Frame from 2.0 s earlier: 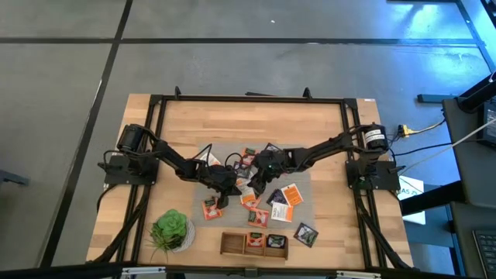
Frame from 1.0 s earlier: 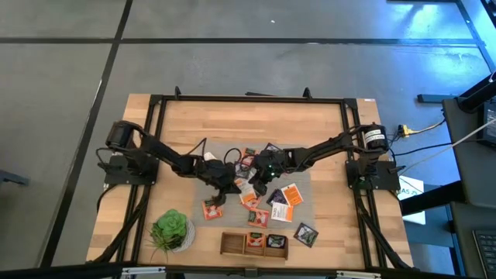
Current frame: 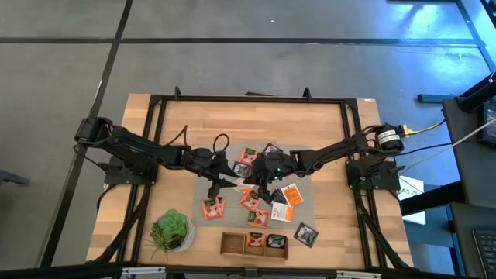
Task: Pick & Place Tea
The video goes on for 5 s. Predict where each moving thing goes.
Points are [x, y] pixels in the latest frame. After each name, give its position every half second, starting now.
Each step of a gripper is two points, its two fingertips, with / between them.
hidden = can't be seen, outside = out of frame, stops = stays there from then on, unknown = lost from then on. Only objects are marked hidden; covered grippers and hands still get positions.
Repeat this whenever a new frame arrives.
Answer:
white and orange tea packet: [243, 186] [243, 186] [241, 186] [239, 189] [238, 208] [238, 232] [238, 236] stops
robot's left gripper: [238, 177]/[237, 186] [238, 178]/[237, 184] [235, 182]/[235, 183] [238, 185]/[238, 185] [236, 209]/[236, 209] [239, 233]/[239, 233] [238, 232]/[238, 232] [236, 229]/[236, 229] [236, 228]/[236, 229] [237, 225]/[237, 230] [237, 210]/[237, 216]
robot's right gripper: [244, 182]/[244, 182] [242, 180]/[242, 180] [240, 180]/[240, 180] [258, 190]/[257, 184] [265, 181]/[266, 174] [265, 181]/[266, 174] [265, 185]/[266, 178] stops

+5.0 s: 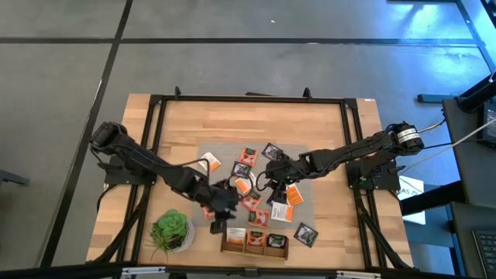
robot's left gripper: [237, 210]/[237, 216] [244, 188]/[244, 193] [243, 181]/[243, 186] [242, 186]/[242, 190] stops
robot's right gripper: [265, 186]/[266, 179] [265, 184]/[266, 177] [257, 176]/[260, 171] [257, 177]/[259, 172] [258, 178]/[261, 173] [256, 173]/[259, 169] stops

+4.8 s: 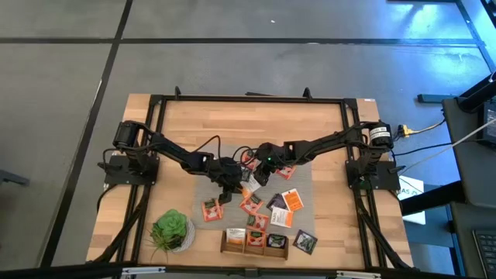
white and orange tea packet: [249, 186] [249, 186] [249, 186] [250, 185] [250, 184] [250, 182] [250, 182] [250, 182] [250, 183] [246, 186] [240, 217]
robot's left gripper: [243, 189]/[242, 193] [243, 189]/[242, 193] [243, 189]/[243, 193] [243, 189]/[242, 193] [243, 184]/[243, 187] [243, 184]/[243, 186] [243, 184]/[243, 185] [243, 184]/[243, 185] [242, 185]/[242, 186] [238, 171]/[238, 172] [232, 164]/[232, 165]
robot's right gripper: [254, 173]/[257, 168] [254, 173]/[257, 168] [253, 173]/[256, 168] [252, 174]/[256, 170] [256, 182]/[260, 178] [255, 180]/[259, 177] [253, 182]/[257, 179] [253, 182]/[254, 181] [254, 180]/[254, 180] [253, 180]/[253, 180] [246, 211]/[246, 211]

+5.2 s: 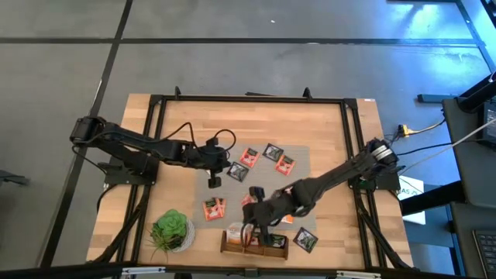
robot's left gripper: [231, 164]/[231, 165] [230, 165]/[230, 166] [229, 166]/[229, 166] [229, 167]/[229, 168] [235, 170]/[235, 171] [242, 167]/[242, 169] [255, 167]/[255, 168] [258, 169]/[258, 170] [262, 171]/[262, 171] [277, 176]/[277, 176] [281, 174]/[281, 174]
robot's right gripper: [244, 225]/[244, 224] [243, 232]/[243, 232] [244, 234]/[243, 232] [251, 223]/[250, 214] [262, 202]/[263, 193] [275, 176]/[276, 169] [276, 163]/[279, 156] [283, 153]/[288, 148] [288, 159]/[293, 154] stops

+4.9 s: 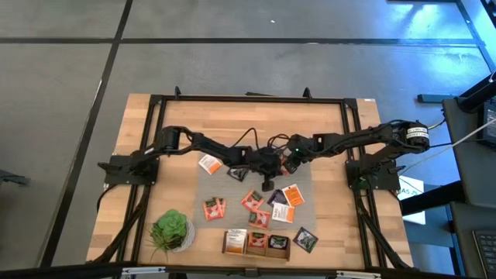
robot's left gripper: [282, 174]/[282, 174] [281, 174]/[281, 174] [280, 174]/[280, 174] [281, 173]/[281, 173] [280, 170]/[280, 171] [281, 169]/[281, 169] [279, 166]/[279, 166] [277, 168]/[277, 168] [278, 168]/[278, 168] [278, 168]/[278, 168] [276, 161]/[276, 161]

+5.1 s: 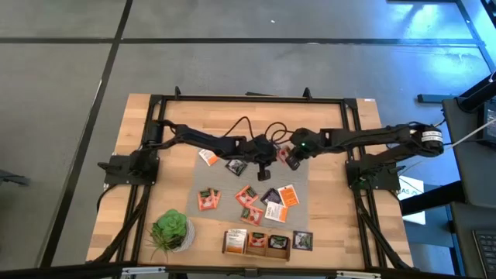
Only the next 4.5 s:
red tea packet: [284, 154] [275, 170] [263, 192] [257, 227] [257, 238] [257, 239] [256, 242] stops
robot's left gripper: [277, 160]/[277, 160] [265, 158]/[265, 158] [252, 160]/[252, 161] [248, 164]/[248, 164] [248, 164]/[248, 164] [248, 164]/[248, 164] [248, 164]/[248, 164] [248, 167]/[248, 167] [248, 166]/[248, 167] [251, 163]/[251, 163]
robot's right gripper: [289, 154]/[289, 153] [282, 163]/[282, 163] [269, 188]/[269, 188] [261, 226]/[261, 225] [263, 233]/[263, 232] [263, 233]/[263, 232] [264, 235]/[263, 230] [269, 221]/[268, 216] [270, 190]/[270, 185] [272, 151]/[273, 148]

